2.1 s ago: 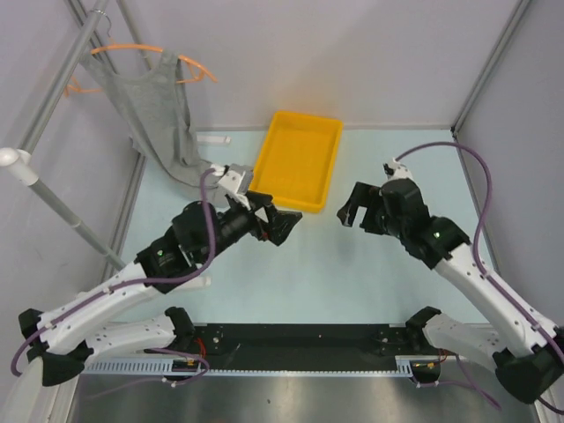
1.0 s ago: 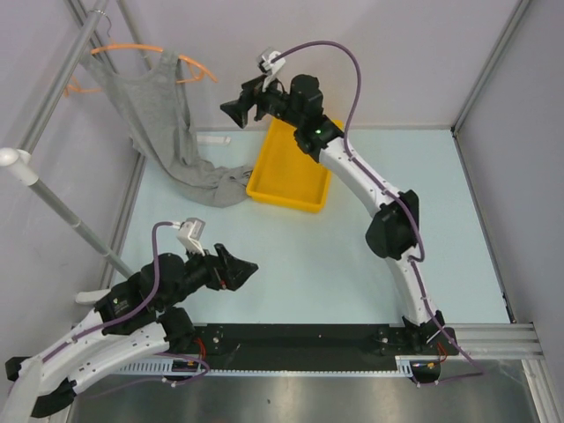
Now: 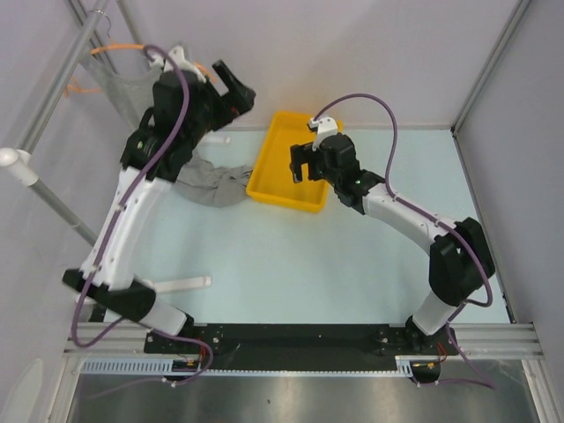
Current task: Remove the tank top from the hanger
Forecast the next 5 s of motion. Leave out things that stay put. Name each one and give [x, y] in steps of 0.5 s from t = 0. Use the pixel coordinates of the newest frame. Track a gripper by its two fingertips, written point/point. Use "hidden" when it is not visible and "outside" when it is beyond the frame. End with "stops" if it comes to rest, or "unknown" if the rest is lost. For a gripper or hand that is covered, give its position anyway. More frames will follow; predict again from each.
grey tank top: [169, 134] [169, 134] [169, 134] [170, 134] [177, 132] [189, 135] [208, 153] [229, 172] [256, 200] [264, 213] [279, 213]
orange hanger: [137, 66] [137, 66] [137, 66] [135, 64] [133, 54] [162, 65] [207, 117] [240, 158] [276, 200] [291, 217] [309, 208]
white and grey clothes rack: [110, 150] [110, 150] [110, 150] [111, 150] [113, 149] [119, 147] [123, 146] stops
robot's left gripper: [223, 111]/[253, 93] [170, 72]/[191, 47] [136, 64]/[153, 39] [151, 42]/[156, 33] [163, 33]/[165, 30] [195, 52]/[197, 50] [240, 131]/[241, 131] [262, 183]/[263, 183] [291, 237]/[292, 238] [302, 247]/[302, 247] [312, 248]/[313, 250]
robot's right gripper: [291, 166]/[319, 157] [293, 195]/[321, 185] [300, 209]/[328, 198] [311, 214]/[339, 203] [313, 216]/[341, 205] [316, 224]/[345, 213] [329, 245]/[358, 235] [324, 243]/[352, 233] [306, 208]/[322, 204] [293, 215]/[299, 211] [298, 209]/[298, 209]

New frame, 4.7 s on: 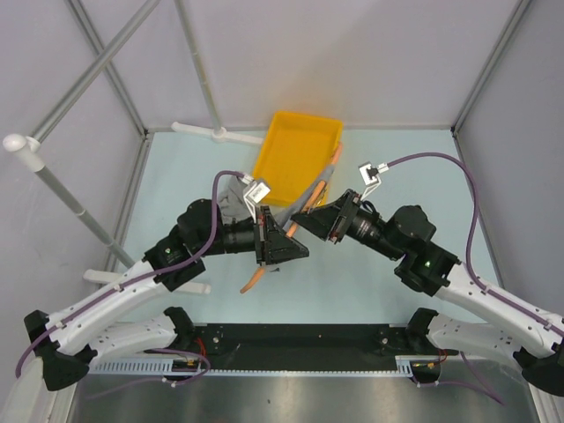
grey tank top: [268, 214] [287, 212] [301, 210] [305, 211] [307, 212] [309, 212] [316, 214] [326, 220] [324, 222] [317, 224] [314, 222]
orange hanger: [296, 219] [319, 200] [354, 196] [359, 197] [362, 198] [365, 199] [376, 197] [390, 196] [378, 194] [355, 234] [353, 277]
robot's left gripper: [308, 251]/[309, 252] [308, 234]/[314, 247] [275, 215]/[290, 227] [303, 225]/[309, 229] [308, 217]/[315, 221] [310, 218]/[313, 220] [307, 219]/[307, 219] [290, 235]/[290, 235] [292, 239]/[292, 239] [298, 227]/[298, 227] [313, 190]/[313, 190]
robot's right gripper: [292, 214]/[295, 213] [305, 200]/[305, 200] [338, 183]/[338, 183] [347, 182]/[347, 182] [344, 183]/[345, 184] [345, 184]/[345, 184] [354, 186]/[354, 186] [380, 178]/[380, 179] [382, 173]/[381, 173] [359, 196]/[359, 196] [350, 247]/[350, 247]

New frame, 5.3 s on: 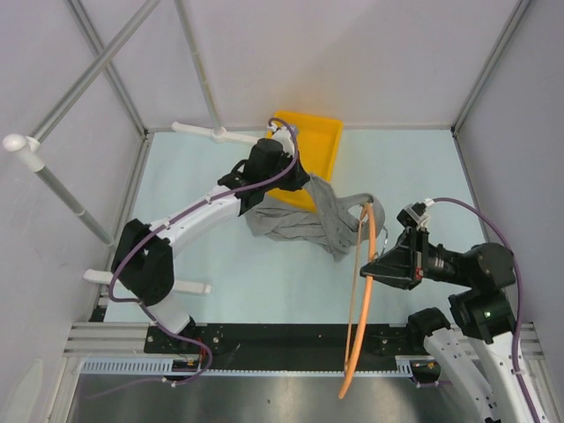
grey tank top: [316, 218] [309, 222] stops
orange hanger: [362, 298] [378, 306] [353, 249] [320, 236] [294, 272] [295, 262] [294, 259] [277, 247] [269, 235] [271, 228] [310, 200]
robot's left gripper: [308, 178]/[308, 178] [302, 188]/[302, 188] [267, 221]/[288, 228] [296, 249]/[296, 276] [283, 249]/[278, 282] [293, 258]/[292, 277] [299, 256]/[305, 266] [295, 238]/[296, 238] [265, 200]/[265, 199] [254, 191]/[254, 190] [243, 196]/[241, 172]
robot's right gripper: [361, 268]/[361, 268] [376, 291]/[376, 291] [352, 231]/[352, 231] [303, 252]/[303, 252] [302, 306]/[302, 305] [297, 291]/[297, 291] [294, 290]/[294, 290] [299, 303]/[303, 281] [318, 284]/[337, 259] [322, 268]/[323, 265] [343, 258]/[345, 256]

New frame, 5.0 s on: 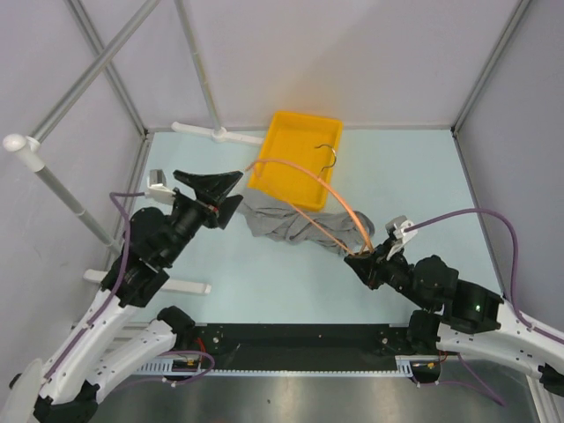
grey tank top: [305, 224] [305, 224] [305, 224] [305, 224] [305, 224] [305, 224] [305, 224] [305, 224] [307, 225] [319, 204] [323, 130]
orange hanger: [311, 199] [331, 137] [192, 108] [121, 147] [101, 157] [108, 149] [120, 150] [102, 158] [114, 154] [107, 159] [104, 164]
robot's left gripper: [240, 195]/[240, 173] [224, 235]/[243, 228] [213, 249]/[230, 244] [208, 256]/[224, 250] [210, 257]/[226, 252] [231, 261]/[249, 255] [270, 261]/[296, 261] [277, 226]/[305, 227] [292, 228]/[302, 229] [330, 181]/[330, 181] [312, 109]/[312, 109]
robot's right gripper: [345, 256]/[347, 255] [361, 183]/[365, 183] [245, 151]/[247, 149] [192, 174]/[194, 172] [177, 190]/[178, 188] [182, 198]/[198, 177] [307, 181]/[334, 174] [347, 213]/[374, 211] [348, 219]/[374, 216] stops

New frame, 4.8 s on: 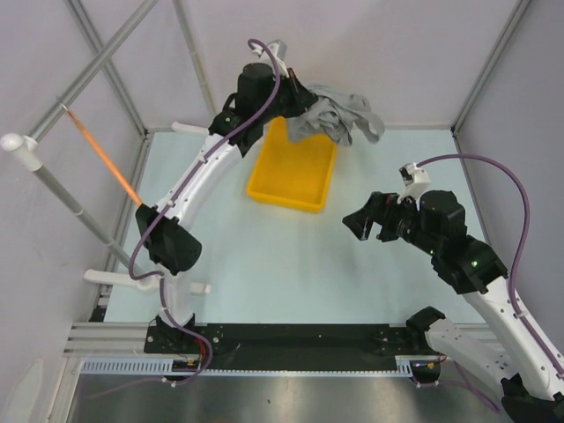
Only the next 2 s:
grey tank top: [331, 115] [307, 156] [299, 169] stops
orange hanger: [104, 159] [104, 174] [109, 175] [116, 168] [120, 163]
robot's left gripper: [317, 100]/[317, 100] [301, 150]/[301, 150] [281, 170]/[305, 165] [297, 205]/[327, 211] [276, 288]/[299, 299]
robot's right gripper: [345, 218]/[372, 215] [348, 217]/[375, 216] [345, 218]/[372, 221] [342, 235]/[368, 247] [330, 256]/[349, 266]

